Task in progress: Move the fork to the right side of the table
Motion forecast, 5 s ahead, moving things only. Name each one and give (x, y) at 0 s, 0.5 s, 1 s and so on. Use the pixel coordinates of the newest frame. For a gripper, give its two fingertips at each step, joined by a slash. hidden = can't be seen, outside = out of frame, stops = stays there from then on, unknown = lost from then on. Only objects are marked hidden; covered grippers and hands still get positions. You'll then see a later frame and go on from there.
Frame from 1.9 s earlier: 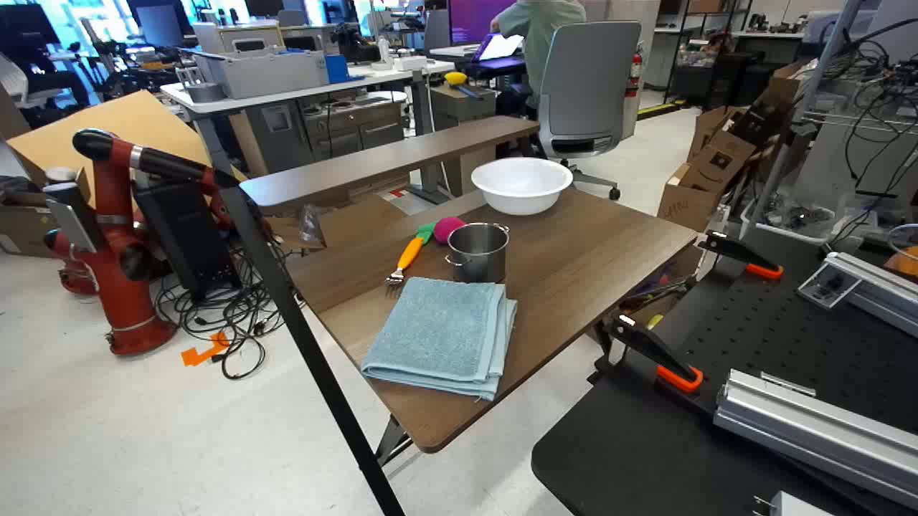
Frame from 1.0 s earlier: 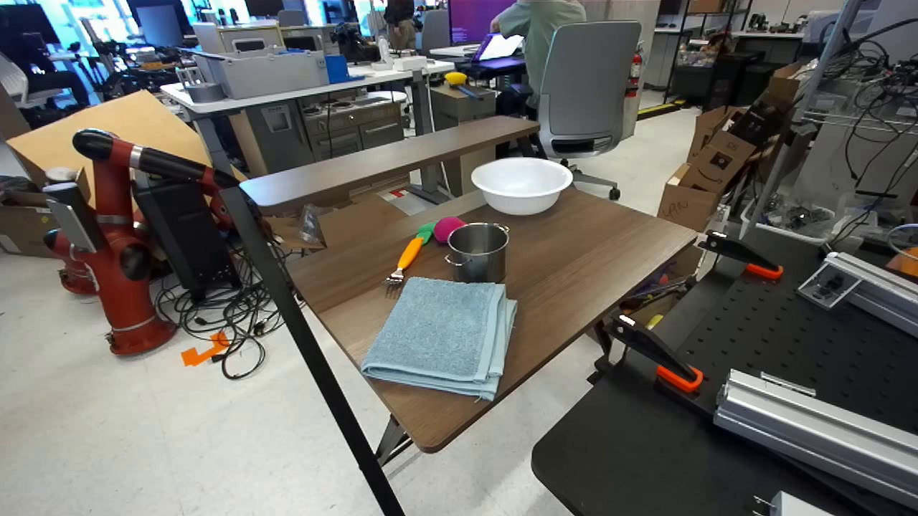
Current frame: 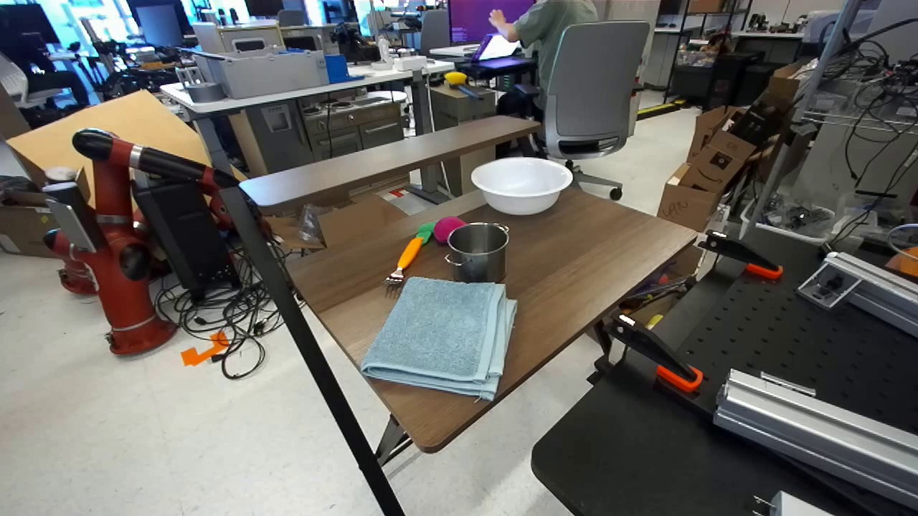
gripper: outside outside outside (597, 64)/(542, 72) (526, 132)/(468, 139) (486, 170)/(433, 176) (449, 200)/(398, 206) (425, 229)/(375, 235) (414, 251)/(364, 257) (416, 254)/(366, 261) (420, 261)/(374, 269)

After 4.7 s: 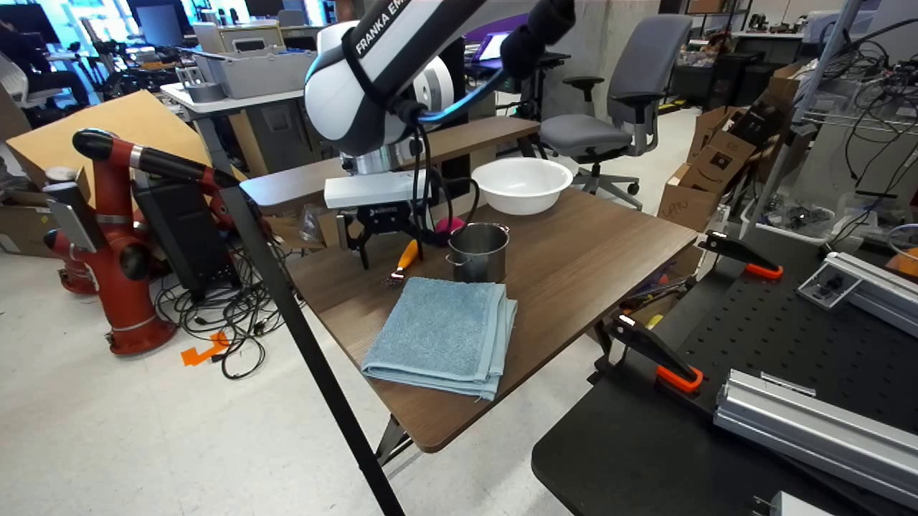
orange-handled fork: (404, 264) (400, 260) (395, 257) (385, 247) (369, 229) (377, 223) (440, 224) (544, 215) (609, 190) (629, 185) (630, 197)
gripper: (420, 259)/(370, 267) (413, 263)/(379, 268) (402, 262)/(392, 264) (396, 255)/(386, 256) (373, 234)/(362, 236) (381, 229)/(369, 232) (439, 224)/(428, 227) (554, 218)/(543, 220) (626, 199)/(616, 200) (636, 184)/(628, 186) (643, 210)/(635, 212)

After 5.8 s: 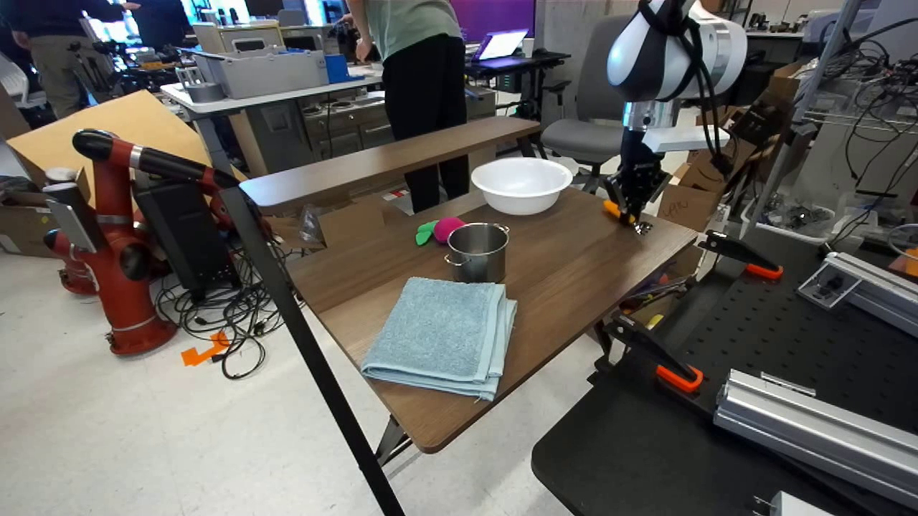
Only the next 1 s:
gripper: (633, 223)/(625, 224) (638, 218)/(614, 222) (639, 207)/(602, 212)

